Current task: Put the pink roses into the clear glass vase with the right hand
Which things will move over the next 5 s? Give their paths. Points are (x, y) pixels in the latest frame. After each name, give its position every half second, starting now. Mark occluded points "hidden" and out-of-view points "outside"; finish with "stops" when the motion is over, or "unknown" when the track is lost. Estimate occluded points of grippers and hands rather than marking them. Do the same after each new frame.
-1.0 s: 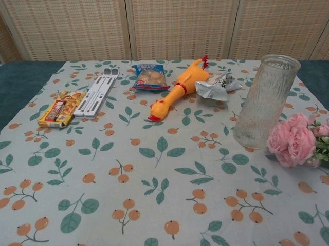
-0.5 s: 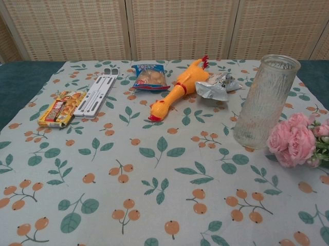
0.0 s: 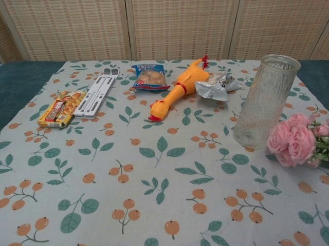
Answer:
pink rose bouquet: (301, 141) (302, 148) (320, 107) (320, 42) (312, 10) (309, 16) (306, 16) (295, 12) (289, 10) (292, 15) (278, 10)

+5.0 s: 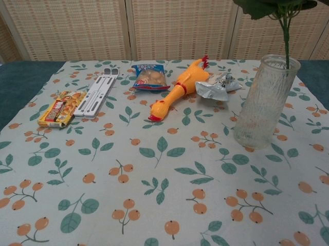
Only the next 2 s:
pink rose bouquet: (278, 10) (293, 23) (306, 33) (305, 44) (306, 44)

